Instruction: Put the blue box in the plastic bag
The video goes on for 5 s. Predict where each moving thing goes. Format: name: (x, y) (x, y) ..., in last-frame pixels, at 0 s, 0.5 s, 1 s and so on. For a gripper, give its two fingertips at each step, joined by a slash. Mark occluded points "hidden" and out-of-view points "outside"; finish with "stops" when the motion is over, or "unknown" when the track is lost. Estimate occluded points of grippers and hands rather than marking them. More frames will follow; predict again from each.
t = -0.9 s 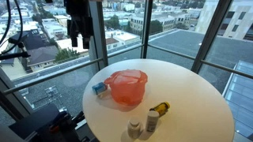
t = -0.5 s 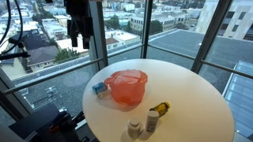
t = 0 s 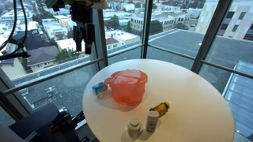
blue and white box: (100, 88) (100, 88) (100, 88) (100, 88) (100, 88) (100, 88) (100, 88) (100, 88) (100, 88) (99, 85) (98, 82)
gripper: (88, 55)/(80, 52) (98, 66)/(90, 62) (99, 72)/(92, 68) (101, 73)/(94, 69) (103, 78)/(96, 72) (102, 80)/(95, 74) (103, 83)/(96, 77) (103, 85)/(96, 79) (102, 88)/(96, 82) (102, 90)/(97, 85) (101, 88)/(96, 84)

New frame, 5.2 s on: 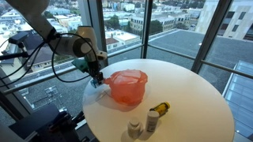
blue and white box: (98, 81) (104, 75) (111, 68) (118, 68) (123, 74) (124, 82) (124, 92) (123, 94) stops
gripper: (100, 84)/(95, 81) (101, 75)/(97, 72) (112, 70)/(107, 67) (119, 70)/(115, 66) (125, 76)/(121, 71) (125, 84)/(122, 79) (125, 92)/(122, 87) (125, 92)/(120, 84) (121, 85)/(115, 78) (114, 77)/(107, 70) (110, 69)/(103, 63)

